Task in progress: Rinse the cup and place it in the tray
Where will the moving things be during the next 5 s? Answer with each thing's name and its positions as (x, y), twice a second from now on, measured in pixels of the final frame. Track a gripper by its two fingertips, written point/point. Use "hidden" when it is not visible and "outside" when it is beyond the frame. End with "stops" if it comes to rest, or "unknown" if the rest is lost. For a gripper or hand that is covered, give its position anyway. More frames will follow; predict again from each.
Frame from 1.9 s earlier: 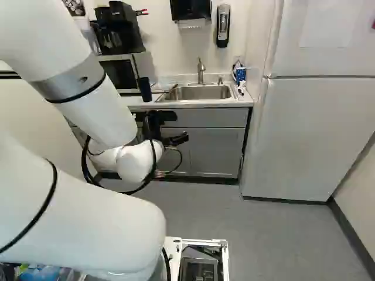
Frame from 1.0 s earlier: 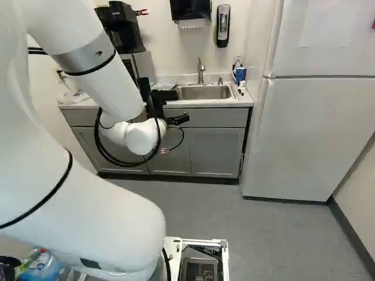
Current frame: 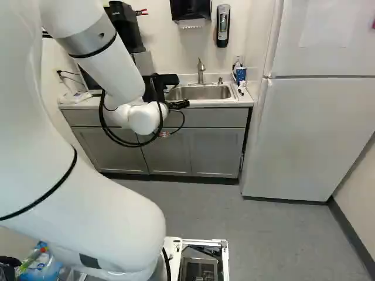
robot gripper: (151, 102)/(187, 102) (151, 97)/(187, 97) (151, 91)/(187, 91) (151, 86)/(187, 86) (151, 81)/(187, 81) (151, 76)/(187, 76) (151, 71)/(187, 71) (151, 66)/(186, 66) (150, 62)/(186, 62) (150, 56)/(186, 57) (149, 51)/(186, 51)

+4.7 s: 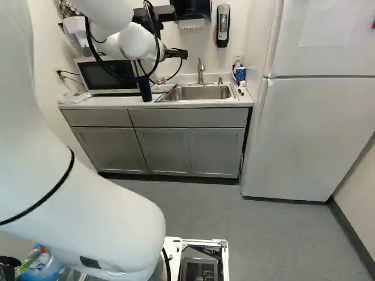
dark blue cup: (145, 90) (145, 90) (145, 90) (143, 90) (143, 90) (144, 91) (147, 92) (150, 94) (150, 95) (144, 97) (135, 100)
metal faucet handle: (200, 61) (200, 61) (200, 61) (199, 61) (200, 61) (206, 61) (214, 62) (224, 62) (231, 63) (230, 64) (224, 66)
robot gripper: (149, 54)/(186, 54) (149, 49)/(185, 49) (148, 43)/(185, 44) stops

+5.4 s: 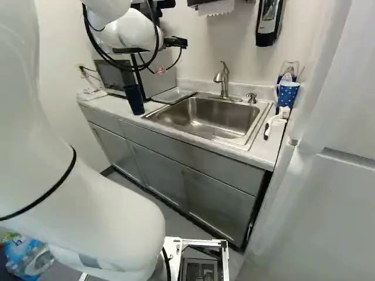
robot gripper: (149, 43)/(185, 44) (153, 43)/(187, 44) (159, 44)/(191, 45) (166, 48)/(195, 50) (174, 54)/(202, 57) (182, 63)/(209, 64) (191, 66)/(217, 67) (197, 66)/(223, 67) (198, 65)/(223, 66) (198, 63)/(223, 65) (199, 61)/(223, 62)

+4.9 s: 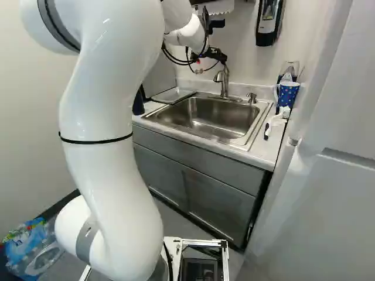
robot gripper: (199, 61)/(223, 63) (200, 59)/(224, 60) (201, 56)/(225, 58) (196, 55)/(221, 57) (189, 59)/(215, 61) (181, 65)/(209, 67) (174, 71)/(202, 73) (176, 80)/(204, 82) (180, 91)/(208, 93) (183, 96)/(212, 100) (182, 98)/(211, 102)

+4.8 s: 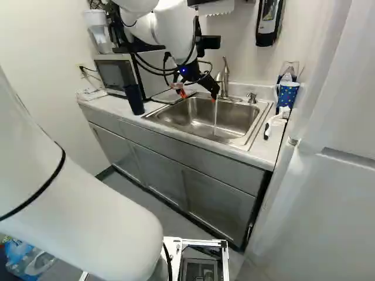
robot gripper: (185, 98)/(213, 102) (178, 97)/(207, 101) (170, 98)/(199, 101) (160, 99)/(189, 100) (149, 100)/(178, 100) (138, 101)/(168, 100) (127, 102)/(158, 100) (119, 101)/(151, 99) (117, 99)/(149, 97) stops

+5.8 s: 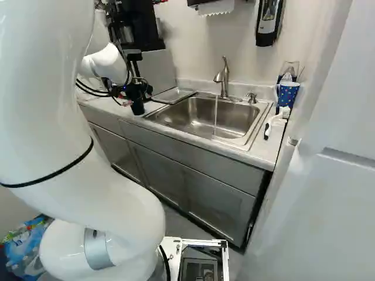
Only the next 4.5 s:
robot gripper: (120, 95)/(150, 95) (121, 94)/(150, 95) (120, 93)/(150, 94) (120, 94)/(149, 94) (122, 96)/(150, 96) (123, 96)/(150, 95) (125, 95)/(149, 94) (127, 95)/(145, 95) (128, 95)/(142, 95) (132, 91)/(145, 91)

